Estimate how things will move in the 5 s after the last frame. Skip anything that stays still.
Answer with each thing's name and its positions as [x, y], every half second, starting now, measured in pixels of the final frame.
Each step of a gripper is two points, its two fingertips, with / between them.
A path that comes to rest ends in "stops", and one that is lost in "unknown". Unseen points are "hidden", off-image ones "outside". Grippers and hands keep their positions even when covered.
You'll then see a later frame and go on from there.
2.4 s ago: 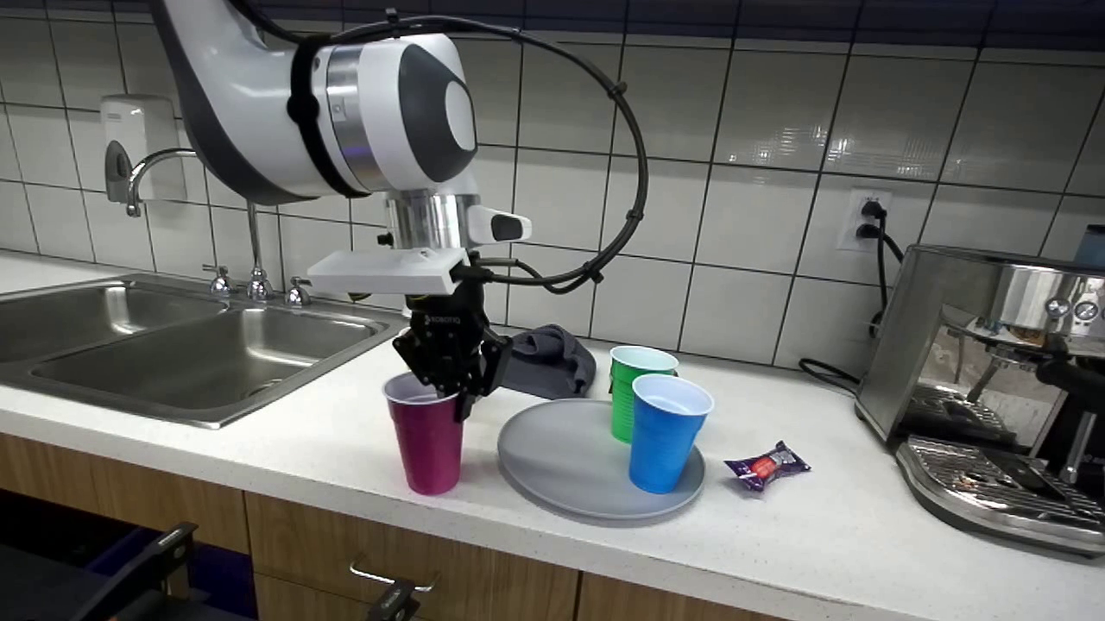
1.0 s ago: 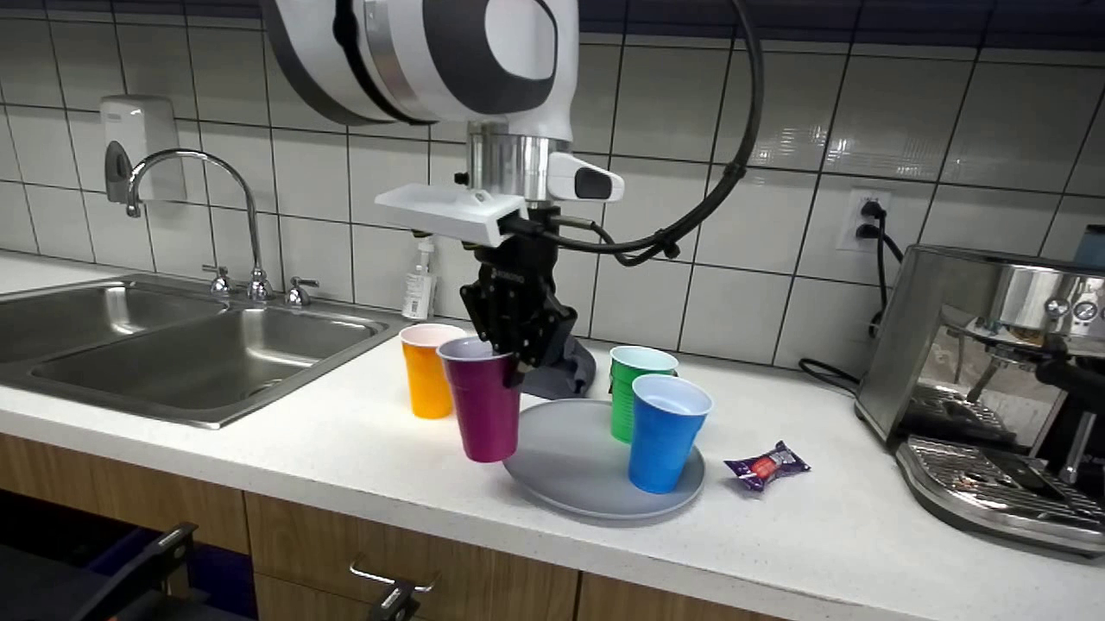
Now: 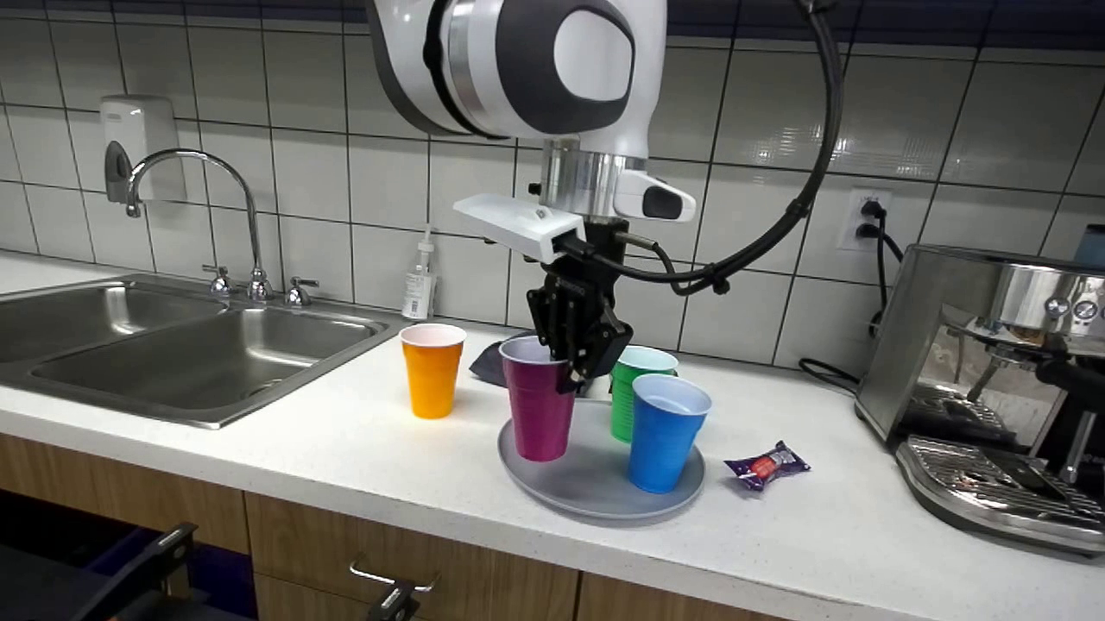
magenta plastic cup: [540, 397] [554, 411] [570, 423] [575, 425] [578, 428] [580, 433] stops
gripper: [567, 396]/[563, 394] [579, 411]/[575, 409] [595, 423]/[591, 420] [600, 425]/[596, 422] [601, 429]/[597, 426] [603, 436]/[598, 432] [619, 448]/[586, 421] [641, 435]/[580, 399] [648, 394]/[576, 369] [622, 345]/[552, 328] [570, 328]/[504, 314]

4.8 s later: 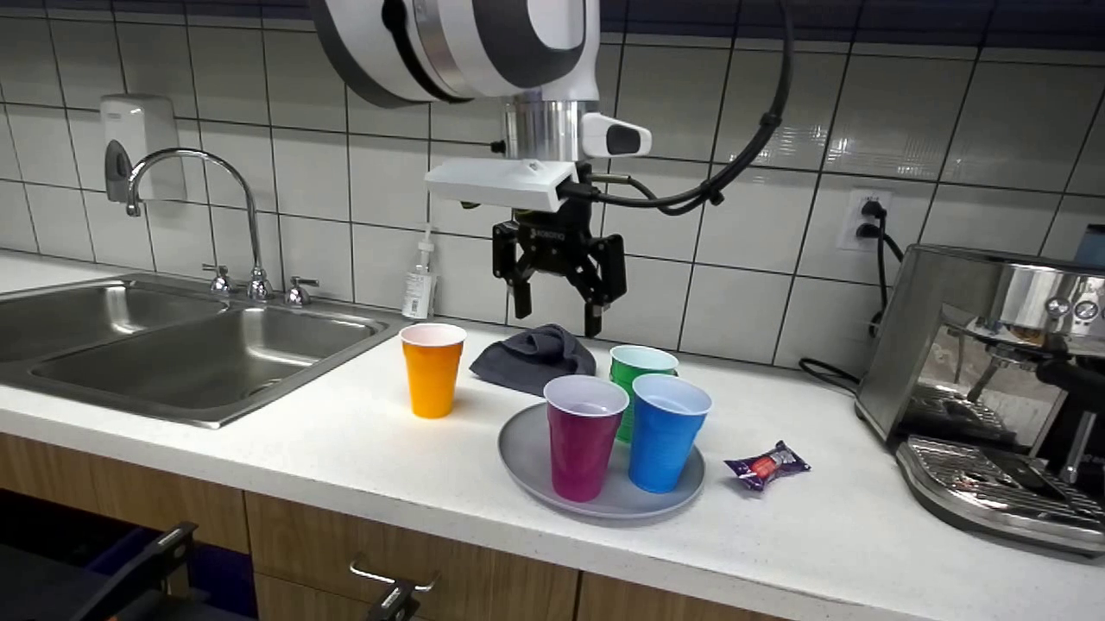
gripper: [591, 334]/[525, 319] [544, 324]/[480, 311] [530, 331]/[467, 320] [531, 331]/[467, 321] [528, 329]/[465, 319] [515, 324]/[454, 315] [507, 325]/[447, 317] [505, 329]/[445, 325] [497, 335]/[436, 334] [488, 346]/[428, 350] [491, 350]/[432, 355]

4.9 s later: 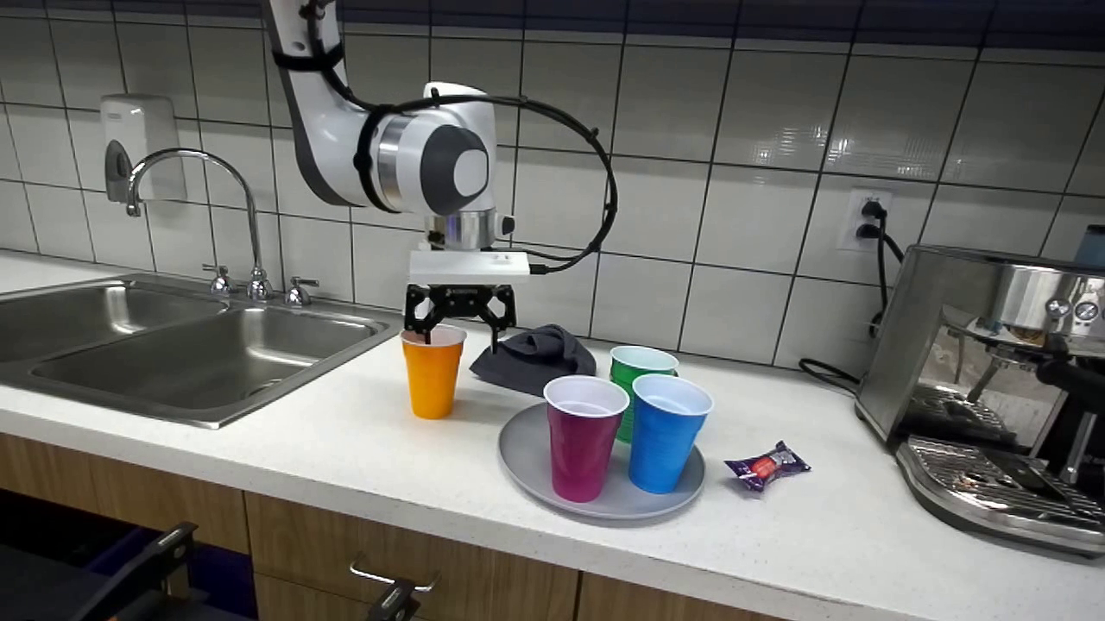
orange plastic cup: [432, 369] [432, 369] [432, 368] [432, 366] [442, 357] [454, 348] [488, 346] [507, 338] [516, 340] [527, 350] [538, 360]
gripper: [490, 351]/[431, 356] [491, 346]/[434, 351] [474, 353]/[452, 355] [461, 352]/[458, 352] [469, 347]/[466, 347] [482, 335]/[478, 335] [518, 332]/[515, 332] [538, 323]/[535, 322] [541, 324]/[538, 324] [548, 336]/[546, 336] [559, 343]/[557, 343]

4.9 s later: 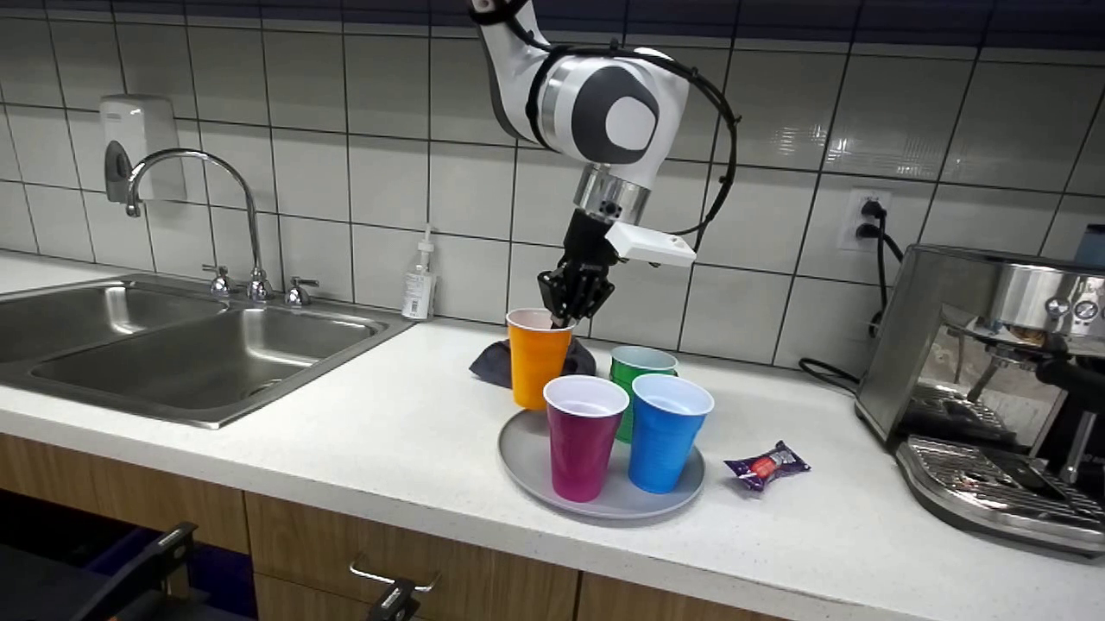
orange plastic cup: [537, 359] [546, 364] [552, 371] [557, 377] [563, 383] stops
gripper: [558, 342]/[556, 342] [565, 348]/[562, 349] [568, 353]/[566, 354] [572, 360]/[570, 360] [578, 364]/[576, 365] [581, 366]/[578, 368] [592, 359]/[571, 367] [599, 350]/[570, 362] [603, 337]/[572, 348] [608, 322]/[572, 332] [617, 312]/[571, 319]

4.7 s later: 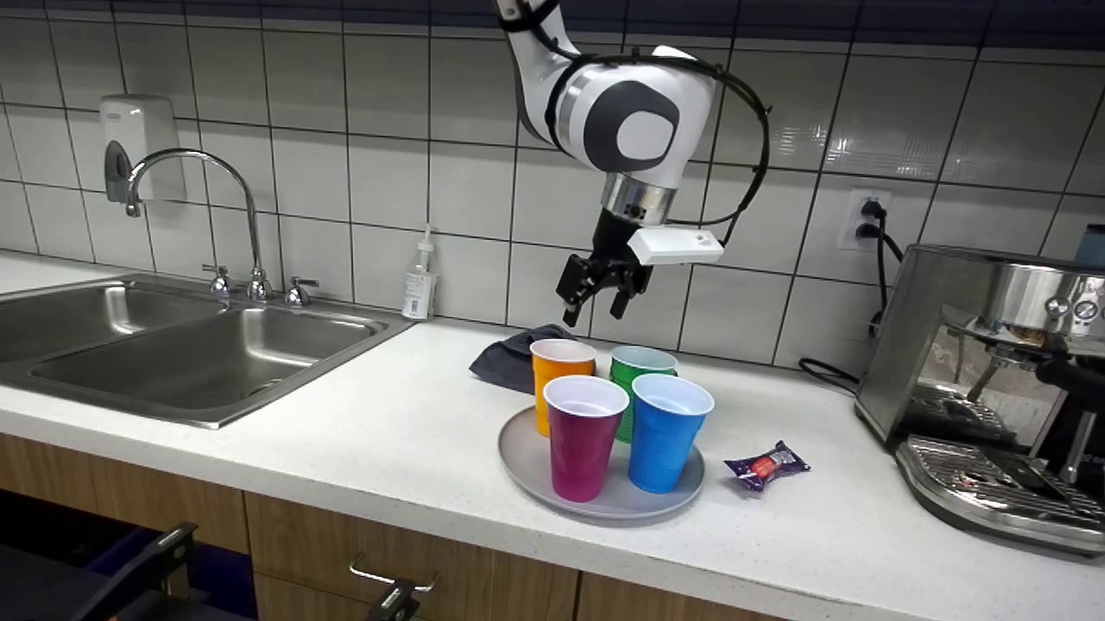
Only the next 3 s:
gripper: [612, 318]/[572, 327] [621, 302]/[570, 308] [615, 292]/[556, 298] [603, 309]/[536, 314] [604, 318]/[528, 322] [575, 313]/[492, 309] [573, 316]/[491, 312]

